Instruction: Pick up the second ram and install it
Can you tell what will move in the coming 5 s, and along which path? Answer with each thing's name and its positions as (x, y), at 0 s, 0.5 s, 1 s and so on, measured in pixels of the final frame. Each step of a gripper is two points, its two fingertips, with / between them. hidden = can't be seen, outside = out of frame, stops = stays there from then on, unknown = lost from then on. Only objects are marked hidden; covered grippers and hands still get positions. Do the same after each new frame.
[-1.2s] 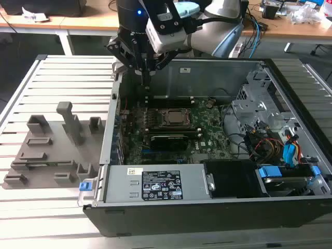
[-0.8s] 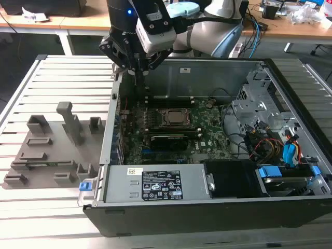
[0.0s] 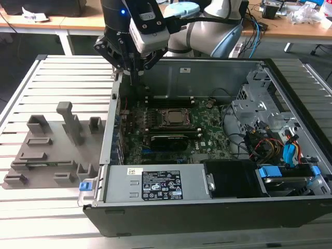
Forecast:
gripper: (134, 92)/(133, 92) (127, 92)/(127, 92) (120, 92)/(120, 92) (113, 92)/(113, 92) (106, 92)/(105, 92) (101, 92)/(101, 92) (95, 93)/(95, 93) (86, 93)/(86, 93) (79, 93)/(79, 93) (71, 93)/(71, 93) (64, 94)/(64, 94)

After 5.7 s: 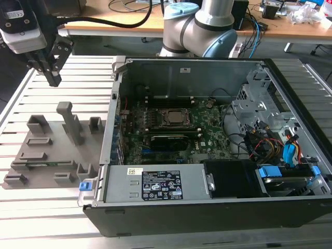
gripper: (57, 94)/(57, 94) (51, 94)/(51, 94) (44, 95)/(43, 95) (35, 95)/(35, 95) (28, 96)/(28, 96) (22, 96)/(22, 96) (19, 98)/(19, 98) (21, 102)/(20, 102) (19, 108)/(19, 108) stops

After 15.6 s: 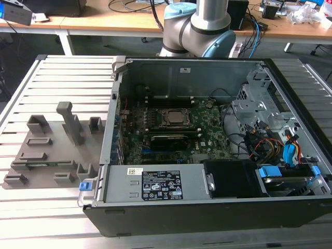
gripper: (11, 110)/(11, 110) (12, 110)/(12, 110) (12, 110)/(12, 110) (13, 110)/(12, 110) (15, 106)/(10, 114) (16, 107)/(11, 115) (19, 111)/(14, 118) (20, 113)/(15, 120) (21, 114)/(16, 122) (22, 116)/(18, 123) (24, 119)/(20, 126)

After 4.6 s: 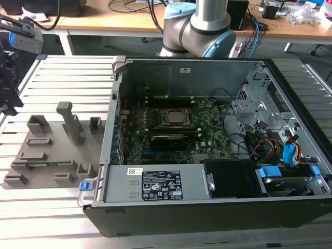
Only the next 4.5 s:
gripper: (23, 116)/(18, 124) (25, 119)/(20, 126) (25, 120)/(21, 128) (27, 122)/(22, 130) (28, 124)/(24, 131) (29, 125)/(25, 133) (30, 127)/(26, 134) (31, 128)/(27, 135) (32, 129)/(28, 137) (33, 131)/(29, 138)

